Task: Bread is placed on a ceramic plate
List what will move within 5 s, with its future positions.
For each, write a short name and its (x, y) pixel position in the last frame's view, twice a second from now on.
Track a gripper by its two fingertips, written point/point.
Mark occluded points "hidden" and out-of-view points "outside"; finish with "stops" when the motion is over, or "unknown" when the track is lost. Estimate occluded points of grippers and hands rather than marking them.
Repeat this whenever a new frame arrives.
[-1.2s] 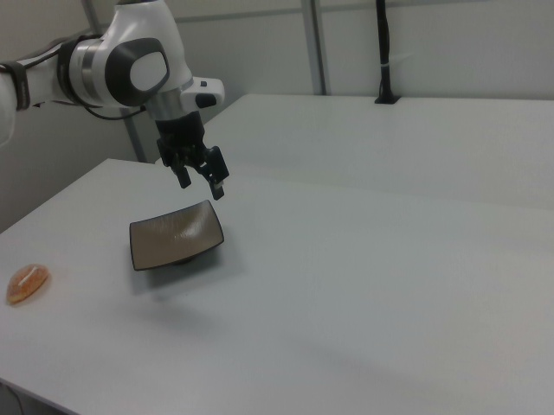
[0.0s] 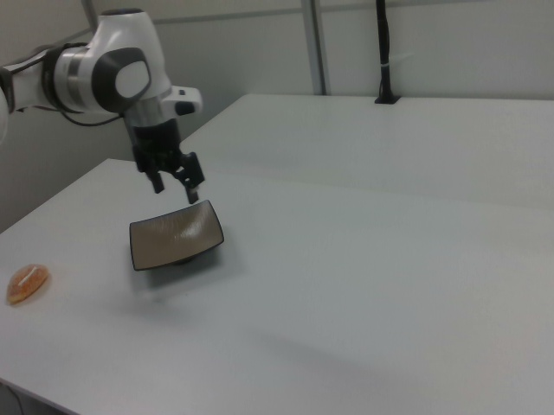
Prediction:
bread roll: (28, 284) (28, 284) (28, 284) (28, 283) (34, 281) (37, 276) (72, 247) (128, 225) (161, 231) (174, 243) (173, 243)
gripper: (194, 202)/(162, 192) (115, 215)/(82, 207) (54, 246)/(22, 237) (36, 275)/(4, 270) (44, 285)/(15, 281) (35, 285)/(24, 283) (59, 247)/(49, 245) (135, 229)/(126, 227) (165, 231)/(151, 227) (170, 231)/(145, 224) (177, 236)/(151, 232)

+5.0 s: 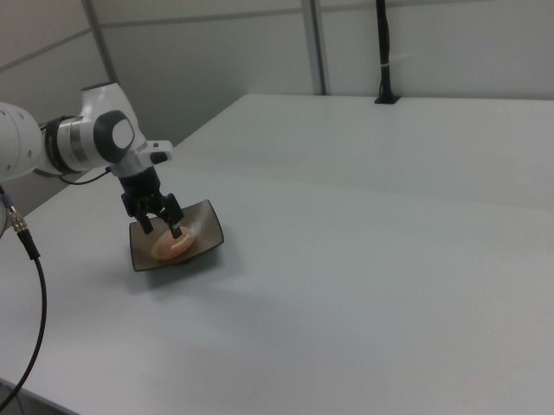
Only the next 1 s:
gripper: (178, 237)/(152, 232) (216, 204)/(188, 196) (233, 201)/(203, 189)

